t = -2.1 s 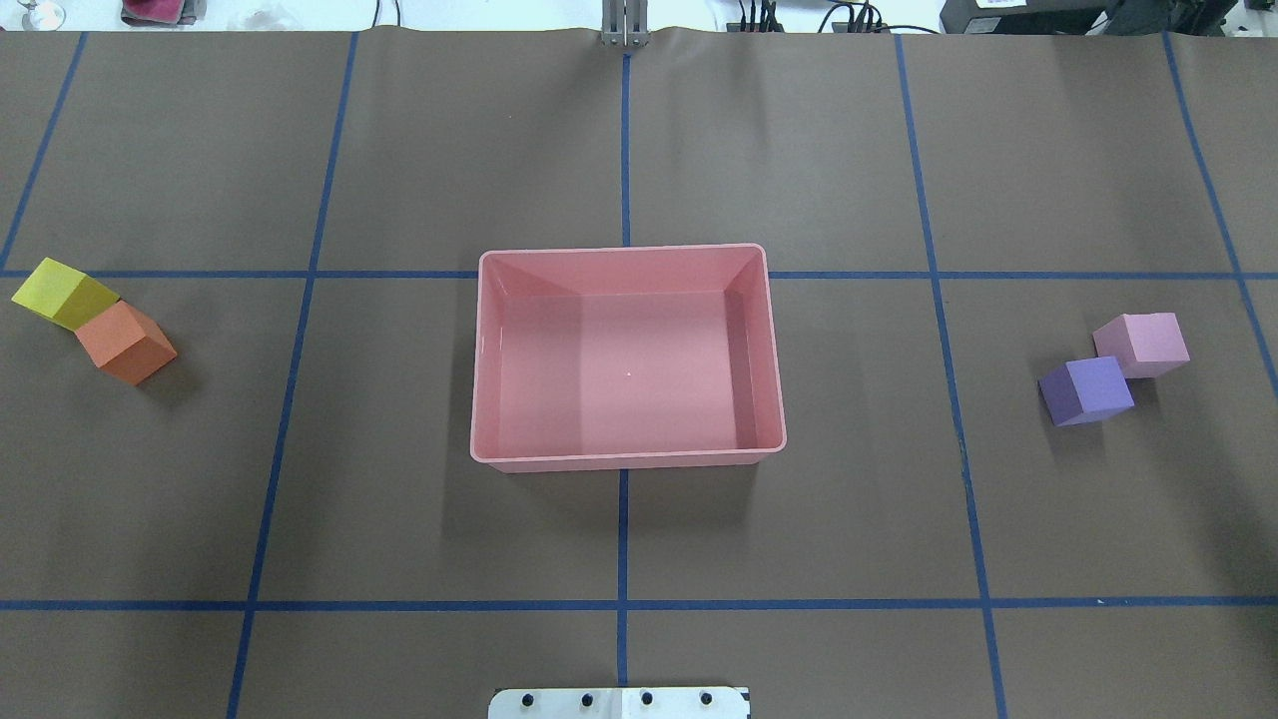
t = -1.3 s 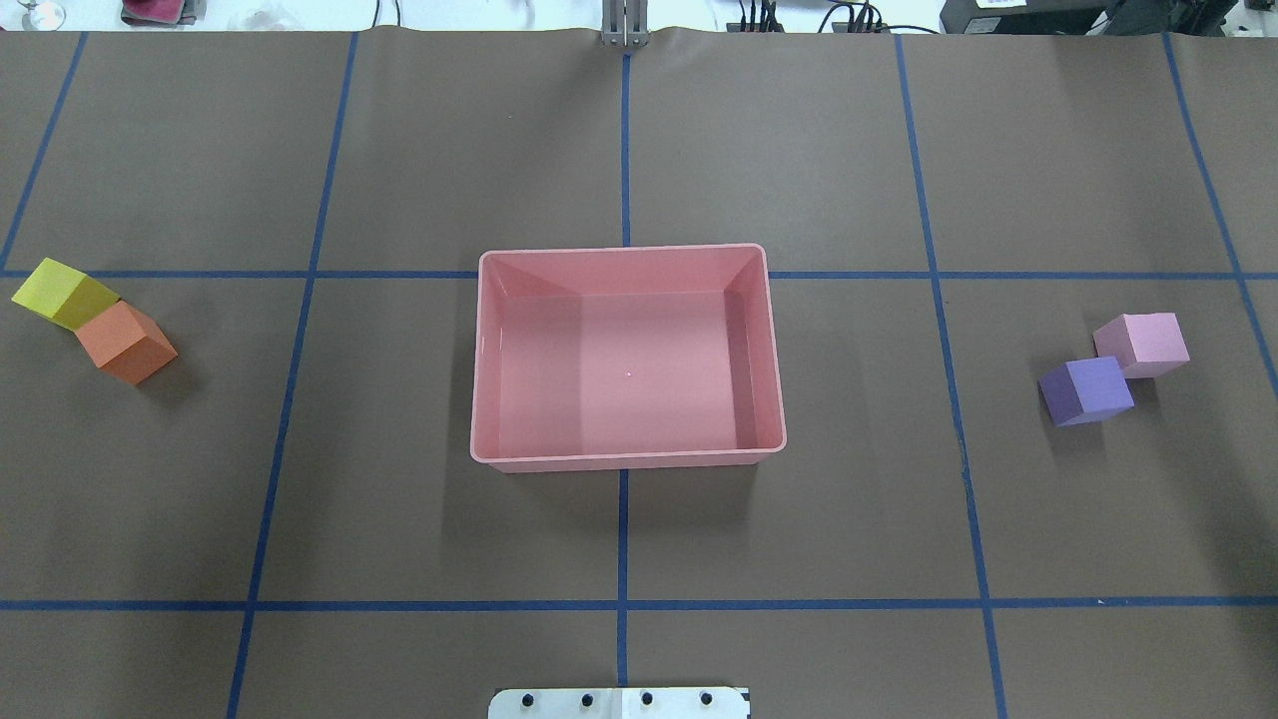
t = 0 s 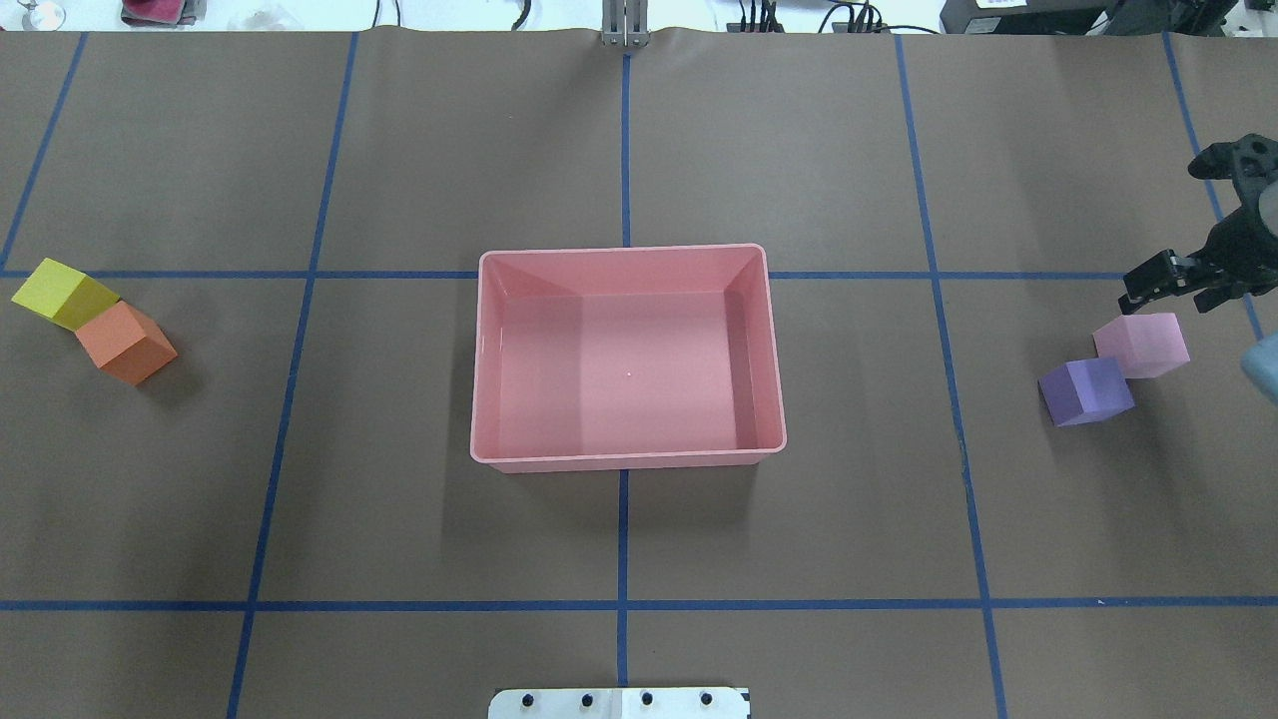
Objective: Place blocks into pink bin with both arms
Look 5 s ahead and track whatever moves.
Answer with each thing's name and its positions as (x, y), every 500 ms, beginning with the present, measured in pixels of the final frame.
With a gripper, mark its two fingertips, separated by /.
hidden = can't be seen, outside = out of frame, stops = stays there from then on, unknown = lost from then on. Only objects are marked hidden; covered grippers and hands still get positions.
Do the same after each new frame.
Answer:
pink block: (1142, 346) (1142, 346) (1141, 344) (1115, 323) (1090, 301) (1000, 280) (863, 296) (770, 347) (726, 374) (709, 387) (690, 393)
robot's left gripper: outside outside outside outside outside outside outside/(26, 306) (13, 295)/(79, 317) (27, 297)/(94, 317) (26, 321)/(104, 313) (76, 334)/(150, 298)
robot's right gripper: (1126, 308)/(1197, 305) (1107, 316)/(1179, 312) (1116, 325)/(1189, 321) (1111, 343)/(1182, 339) (1093, 327)/(1142, 325) (985, 248)/(1037, 255) (830, 288)/(883, 300) (736, 337)/(789, 348) (701, 370)/(754, 378) (684, 377)/(735, 386) (670, 374)/(748, 388)

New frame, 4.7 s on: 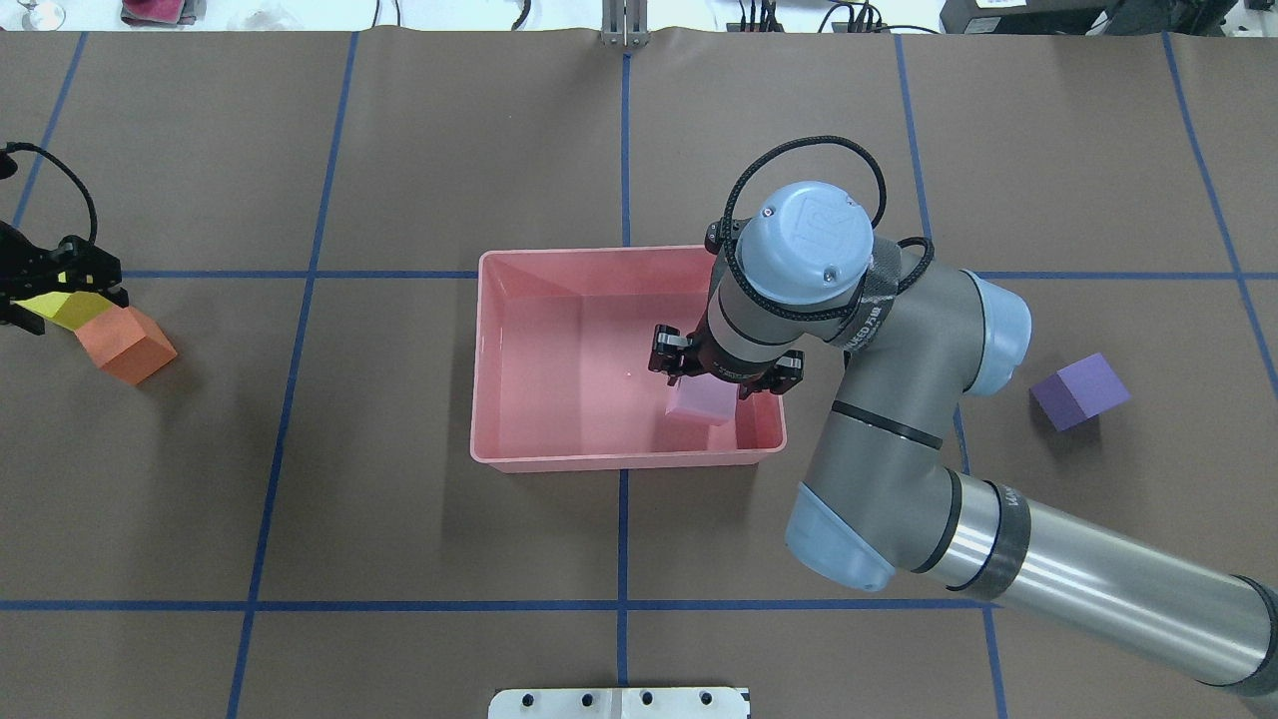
orange block: (126, 344) (126, 344) (126, 344) (125, 346) (155, 329) (249, 297) (385, 300) (518, 308) (554, 354) (570, 379) (572, 389)
robot's left gripper: (46, 327)/(124, 303) (82, 337)/(155, 298) (81, 346)/(153, 308) (86, 362)/(156, 326) (115, 359)/(162, 335) (240, 283)/(281, 254) (367, 254)/(412, 221) (490, 317)/(538, 291) (534, 371)/(582, 350) (549, 388)/(595, 369) (548, 398)/(596, 379)
robot's right gripper: (679, 379)/(738, 390) (669, 371)/(748, 386) (683, 351)/(761, 366) (701, 331)/(780, 349) (786, 266)/(866, 293) (933, 283)/(1015, 300) (1023, 330)/(1104, 332) (1056, 356)/(1128, 337) (1062, 369)/(1131, 346) (1048, 388)/(1116, 365) (1043, 405)/(1108, 381)

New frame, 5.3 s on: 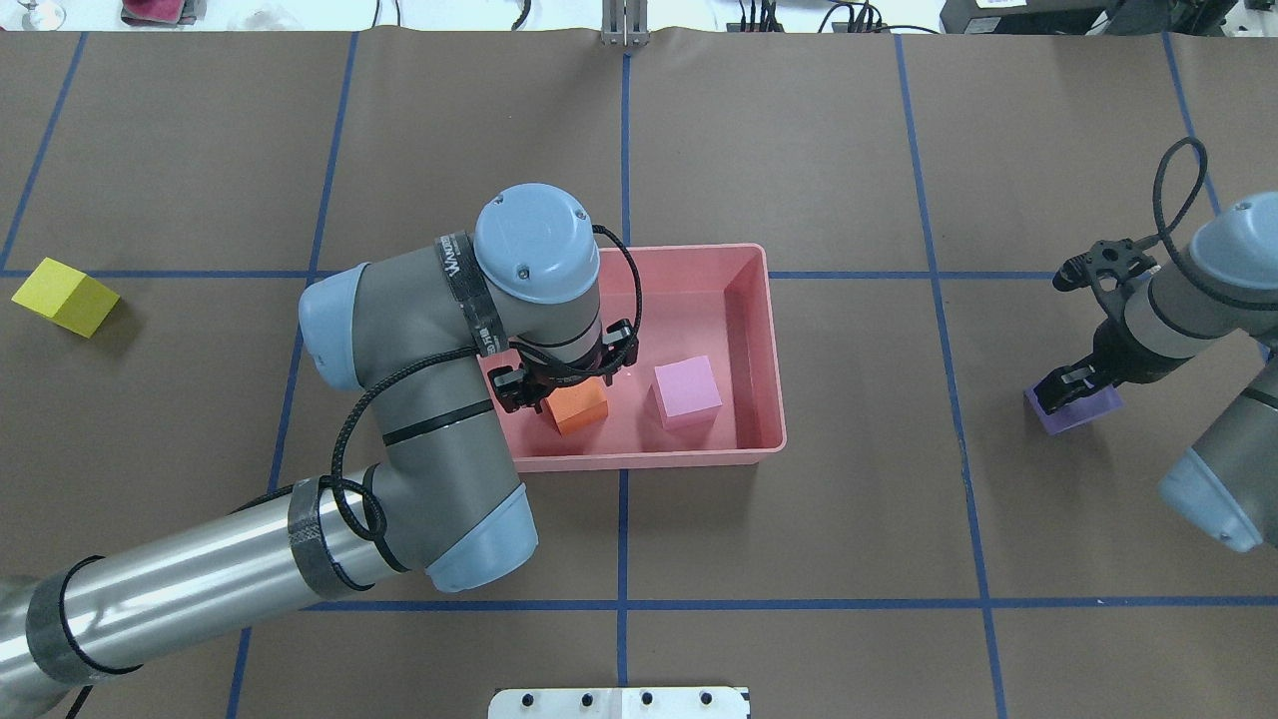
purple block: (1072, 397) (1041, 376) (913, 302) (780, 274) (723, 295) (667, 316) (639, 329) (649, 334) stops
yellow block: (66, 298) (66, 298) hidden (66, 298) (66, 298) (66, 298) (66, 298) (66, 298) (72, 297) (134, 273) (274, 216)
robot's left gripper: (542, 401)/(602, 378) (518, 371)/(597, 342) (294, 331)/(385, 326) (51, 235)/(139, 254) outside/(28, 209) outside/(24, 236) outside/(29, 262) (22, 270)/(82, 292) (38, 284)/(95, 305) (108, 274)/(143, 281) (262, 218)/(305, 207)
robot's right gripper: (1046, 406)/(1104, 384) (1031, 387)/(1075, 371) (893, 284)/(943, 278) (729, 270)/(783, 275) (621, 320)/(673, 328) (608, 322)/(658, 330) (601, 316)/(671, 326) (632, 298)/(710, 309) (662, 283)/(741, 297) (774, 248)/(854, 261) (925, 254)/(1004, 260)

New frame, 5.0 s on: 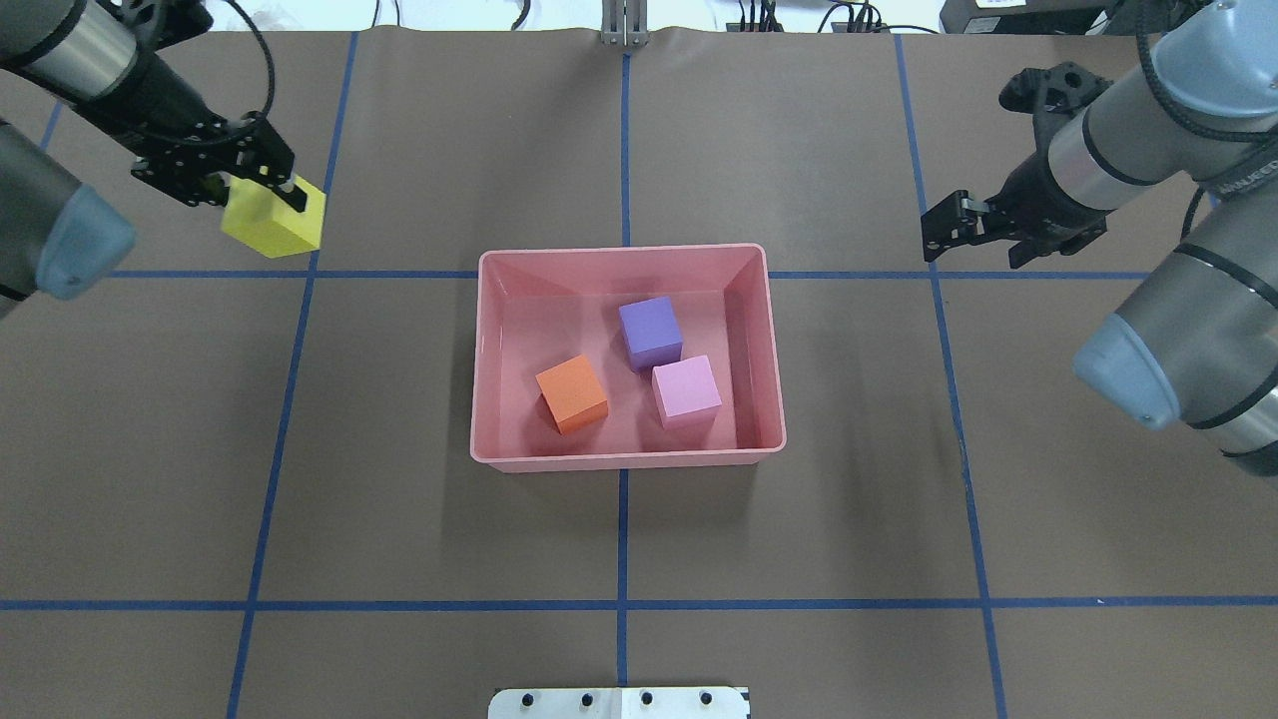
yellow block: (274, 216) (478, 281) (542, 300) (550, 315) (560, 327) (569, 322) (578, 316) stops
robot's left gripper: (262, 218)/(305, 207) (472, 293)/(520, 279) (521, 300)/(568, 288) (527, 312)/(573, 302) (521, 313)/(580, 300) (507, 297)/(582, 280) (298, 273)/(378, 262) outside/(30, 252) outside outside outside
robot's right gripper: (925, 254)/(1004, 260) (975, 265)/(1055, 270) (979, 268)/(1058, 272) (980, 270)/(1059, 274) (979, 270)/(1058, 274) (990, 259)/(1070, 264) (1134, 227)/(1215, 227) outside outside outside outside

